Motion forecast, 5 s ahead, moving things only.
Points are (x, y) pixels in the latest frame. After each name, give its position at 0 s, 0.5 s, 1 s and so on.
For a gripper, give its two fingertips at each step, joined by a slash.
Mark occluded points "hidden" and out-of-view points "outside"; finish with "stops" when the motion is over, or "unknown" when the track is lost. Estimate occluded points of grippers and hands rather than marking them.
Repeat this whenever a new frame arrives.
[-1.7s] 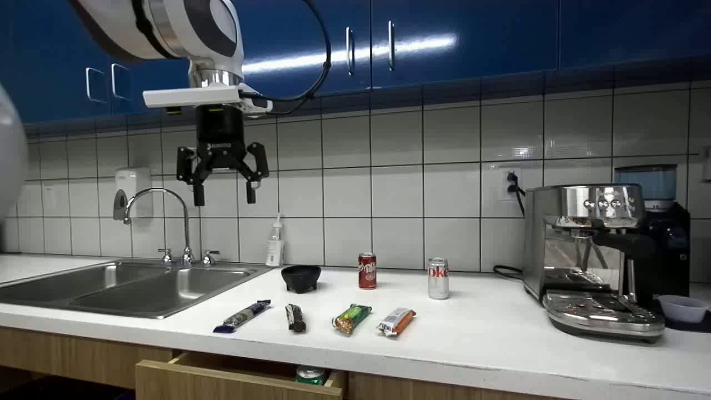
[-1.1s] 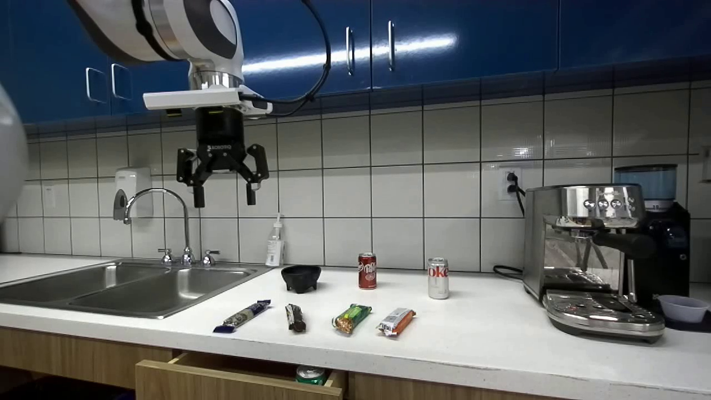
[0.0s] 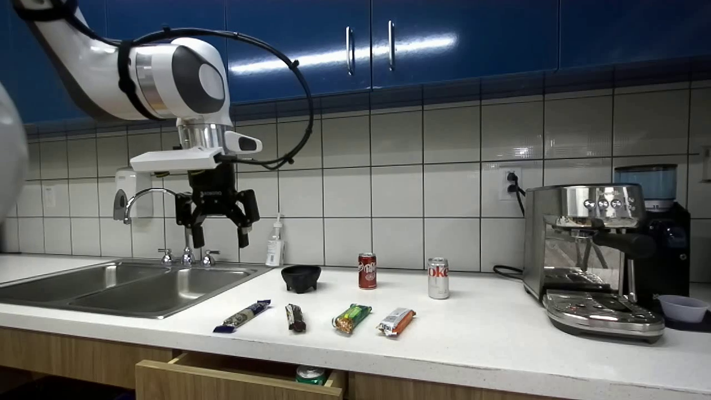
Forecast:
gripper: (244, 246)/(201, 247) (236, 271)/(199, 269) (236, 297)/(201, 293) (234, 323)/(199, 318) (239, 342)/(203, 335) (244, 357)/(205, 352) (250, 363)/(209, 362) (254, 368)/(212, 369) (261, 372)/(222, 371) (257, 377)/(218, 372) (252, 382)/(211, 375)

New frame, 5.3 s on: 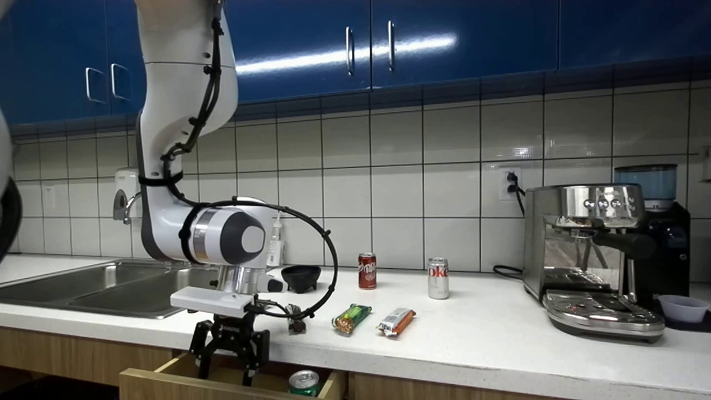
wooden drawer: (237, 381) (230, 384) (227, 384) (227, 384) (227, 384) (227, 384) (226, 385) (226, 385) stops
gripper: (245, 388)/(203, 381) (236, 397)/(193, 388) outside/(173, 394) outside/(153, 394) (218, 377)/(173, 370) (227, 381)/(183, 376) (232, 397)/(189, 392) outside/(190, 399) outside outside outside

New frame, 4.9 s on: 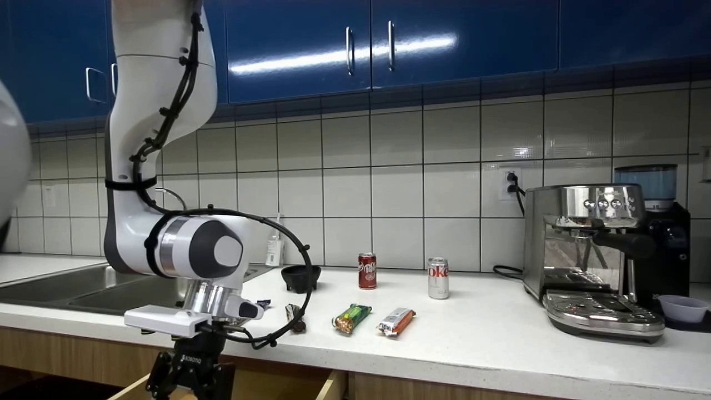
gripper: outside outside outside outside/(148, 390) (196, 362)/(156, 349) (199, 339)/(159, 328) (211, 318)/(170, 310) (221, 310)/(180, 305) (234, 309)/(195, 306) (241, 312)/(206, 309) (248, 314)/(217, 311)

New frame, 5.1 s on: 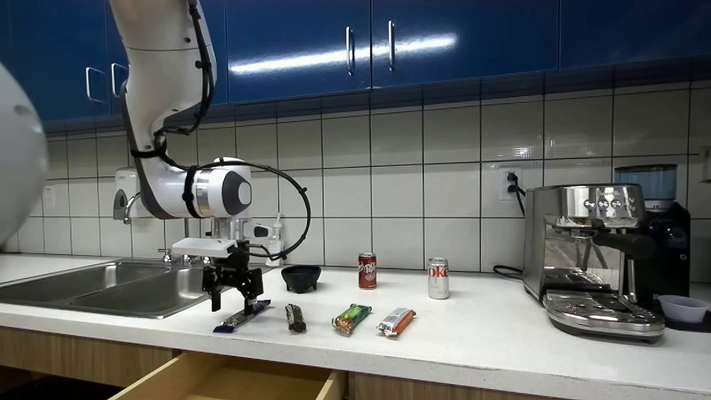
long blue snack bar: (242, 317) (242, 317) (242, 317) (242, 316) (243, 309) (234, 314) (217, 330) hidden hidden hidden hidden
gripper: (248, 314)/(217, 311) (254, 313)/(225, 309) (248, 317)/(237, 315) (247, 316)/(238, 314) (247, 309)/(238, 308) (239, 312)/(230, 311) (223, 329)/(212, 327) (200, 352)/(189, 350) (173, 372)/(162, 369) (177, 361)/(167, 358) (204, 338)/(194, 335)

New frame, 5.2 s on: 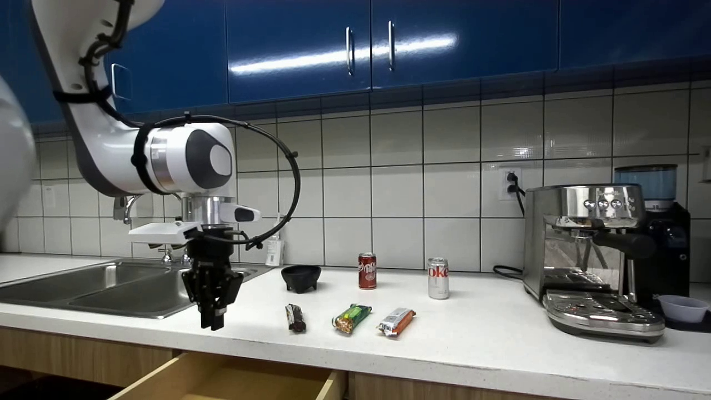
gripper: (217, 329)/(207, 327) (240, 318)/(229, 318) (271, 317)/(233, 318) (281, 314)/(233, 315) (281, 314)/(233, 315) (281, 314)/(233, 315) (284, 312)/(238, 314) (289, 316)/(243, 320) (295, 315)/(252, 319) (306, 312)/(266, 316) (312, 311)/(274, 316)

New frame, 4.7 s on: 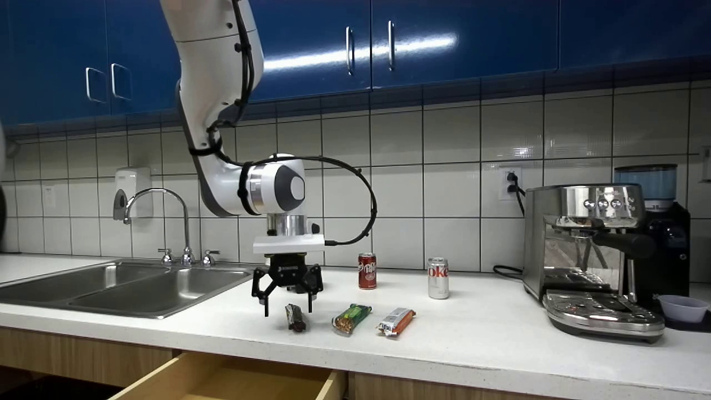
dark brown snack bar: (295, 318) (296, 318) (297, 318) (300, 317) (302, 317) (305, 310) (306, 306) (300, 315) (287, 329) (272, 347) (258, 364)
gripper: (308, 311)/(269, 316) (313, 310)/(275, 315) (306, 313)/(289, 316) (303, 315)/(296, 315) (304, 315)/(298, 315) (306, 309)/(300, 310) (309, 305)/(302, 306) (303, 312)/(297, 313) (292, 328)/(285, 329) (280, 344)/(272, 345) (268, 363)/(260, 363)

